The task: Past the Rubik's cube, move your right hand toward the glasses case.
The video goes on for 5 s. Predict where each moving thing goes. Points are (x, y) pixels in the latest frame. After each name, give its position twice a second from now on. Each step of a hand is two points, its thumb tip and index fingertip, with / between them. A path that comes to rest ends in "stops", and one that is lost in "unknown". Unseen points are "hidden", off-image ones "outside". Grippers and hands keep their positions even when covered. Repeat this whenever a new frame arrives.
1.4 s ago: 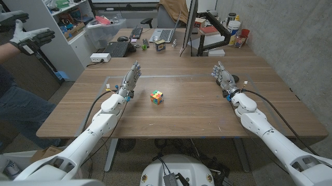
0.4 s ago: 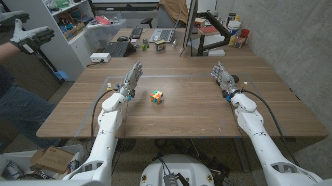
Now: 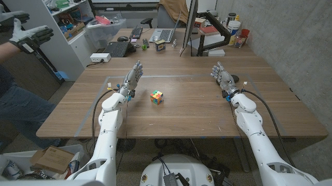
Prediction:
right robot hand: (218, 62)/(214, 66) (218, 61)/(214, 64) (217, 59)/(213, 62) (215, 58)/(213, 60) (214, 57)/(213, 58) (214, 56)/(214, 57) (213, 57)/(215, 55) (212, 57)/(213, 55) (210, 58)/(212, 54) (207, 60)/(210, 55) (205, 62)/(209, 55)
gloved human hand on the right: (16, 19)/(47, 26) (14, 18)/(45, 24) (13, 18)/(42, 22) (11, 18)/(39, 19) (10, 18)/(37, 17) (11, 19)/(36, 16) (12, 20)/(36, 16) (15, 21)/(37, 16) (18, 24)/(38, 17) (21, 26)/(39, 19) (23, 26)/(41, 20)

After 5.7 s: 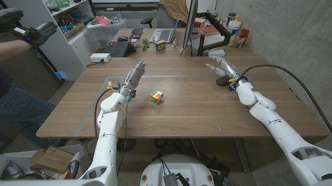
right robot hand: (206, 64)/(210, 57) (206, 66)/(210, 58) (207, 66)/(211, 59) (208, 67)/(212, 60) (208, 69)/(212, 61) (208, 71)/(213, 62) (209, 72)/(214, 63) (210, 73)/(215, 65) (210, 74)/(216, 67) stops
gloved human hand on the right: (29, 28)/(47, 23) (30, 29)/(49, 24) (33, 30)/(53, 24) (36, 31)/(56, 25) (39, 32)/(59, 27) (41, 34)/(61, 28) (44, 36)/(65, 31) (46, 38)/(67, 34) (48, 40)/(70, 35) stops

